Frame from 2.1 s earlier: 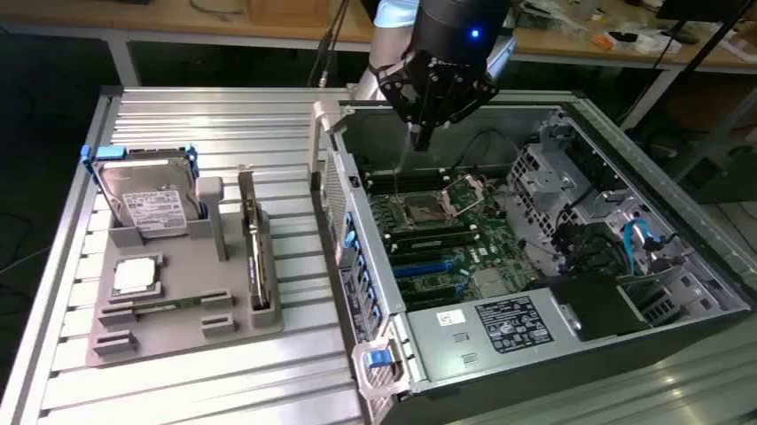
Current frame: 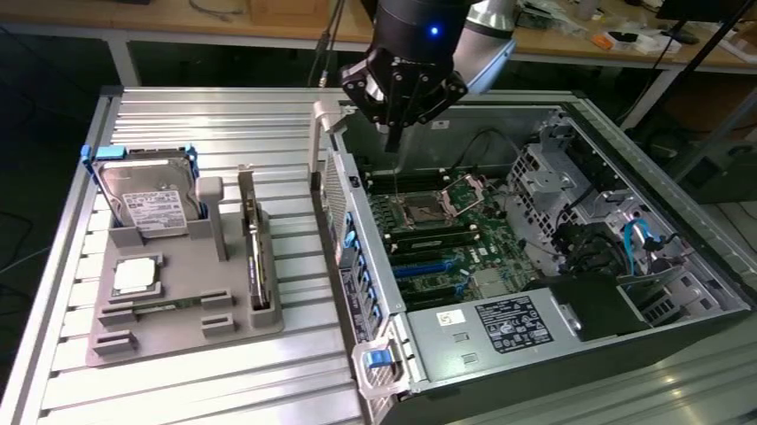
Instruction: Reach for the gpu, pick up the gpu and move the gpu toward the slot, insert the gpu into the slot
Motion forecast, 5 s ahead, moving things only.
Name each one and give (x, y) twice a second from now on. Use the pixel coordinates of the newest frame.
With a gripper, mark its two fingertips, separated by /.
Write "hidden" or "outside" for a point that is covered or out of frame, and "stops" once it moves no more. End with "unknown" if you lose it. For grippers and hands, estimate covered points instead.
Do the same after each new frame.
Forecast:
gripper: (390, 142)/(389, 142) (383, 142)/(382, 142) (374, 143)/(373, 143) (367, 143)/(366, 143) (359, 144)/(358, 144) (351, 144)/(351, 144) (344, 145)/(343, 145) (336, 145)/(335, 145) (326, 146)/(325, 146) (316, 146)/(315, 146) (303, 147)/(303, 147)

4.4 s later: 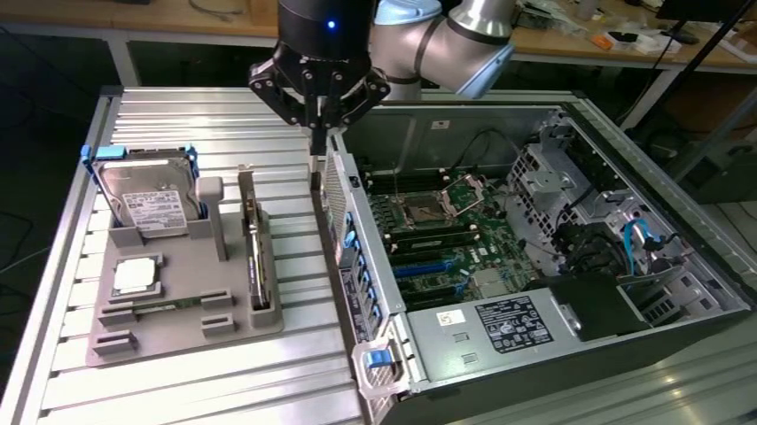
gripper: (318, 146)/(317, 146) (306, 147)/(305, 147) (293, 148)/(293, 148) (279, 148)/(278, 148) (268, 149)/(267, 149) (256, 150)/(256, 150) (243, 151)/(243, 151) (232, 151)/(231, 151) stops

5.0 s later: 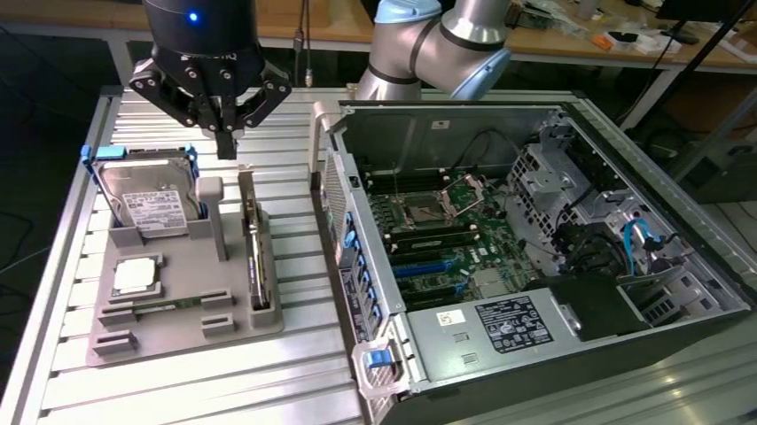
gripper: (228, 151)/(228, 151) (234, 152)/(222, 152) (246, 150)/(209, 151) (254, 149)/(201, 151) (252, 150)/(199, 155) (252, 154)/(200, 159) (253, 163)/(201, 169) (255, 174)/(203, 180) (258, 183)/(207, 190) (261, 193)/(210, 200) (263, 203)/(214, 210)

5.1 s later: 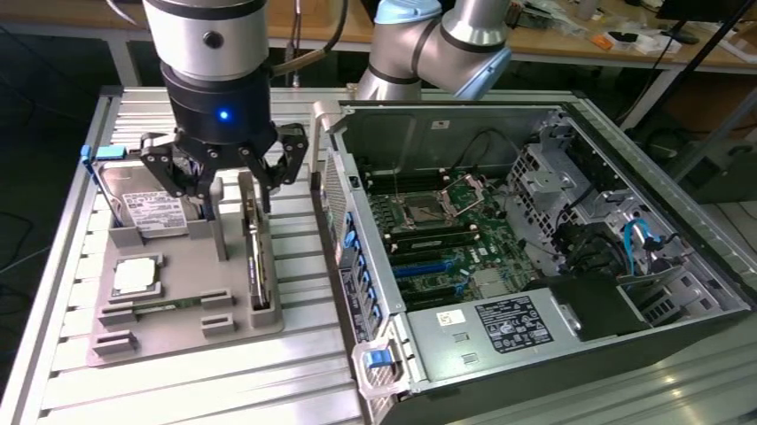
gripper: (264, 204)/(215, 211) (265, 211)/(217, 218) (266, 217)/(219, 224) (267, 223)/(220, 231) (268, 228)/(221, 235) (269, 232)/(223, 240) (269, 236)/(224, 244) (269, 239)/(225, 247) (269, 241)/(226, 249) stops

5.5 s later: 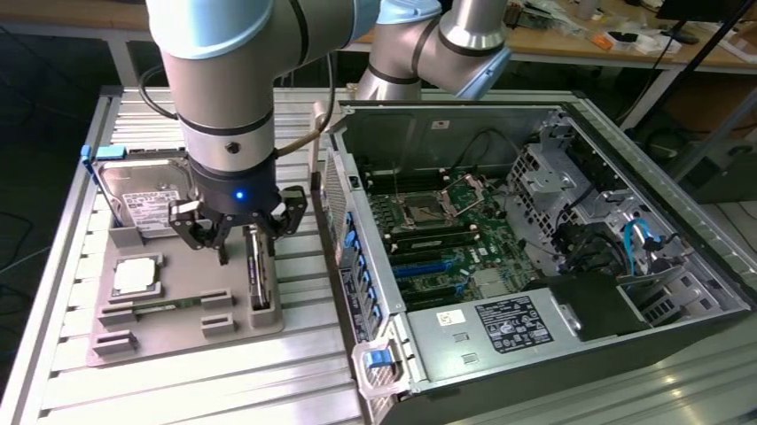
gripper: (270, 247)/(228, 255) (270, 247)/(228, 255) (275, 247)/(233, 254) (275, 248)/(234, 254) (276, 249)/(234, 254) (276, 249)/(234, 253) (276, 249)/(234, 253) (274, 249)/(236, 254) (264, 251)/(247, 253) stops

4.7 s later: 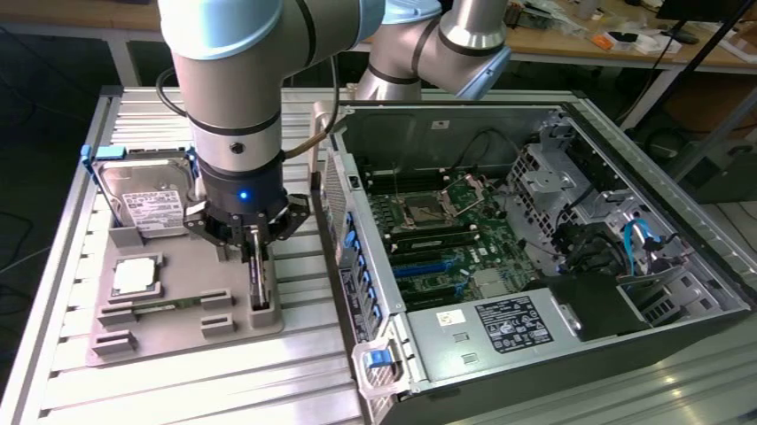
graphics card: (254, 247) (253, 243) (253, 239) (252, 235) (251, 231) (250, 226) (250, 222) (249, 215) (248, 208) (247, 201) (246, 194)
gripper: (262, 252)/(248, 253) (262, 251)/(248, 253) (261, 244)/(247, 245) (261, 238)/(246, 240) (260, 232)/(245, 234) (260, 227)/(244, 228) (259, 222)/(244, 223) (258, 216)/(243, 218) (258, 209)/(242, 211) (257, 201)/(240, 203) (256, 194)/(239, 196)

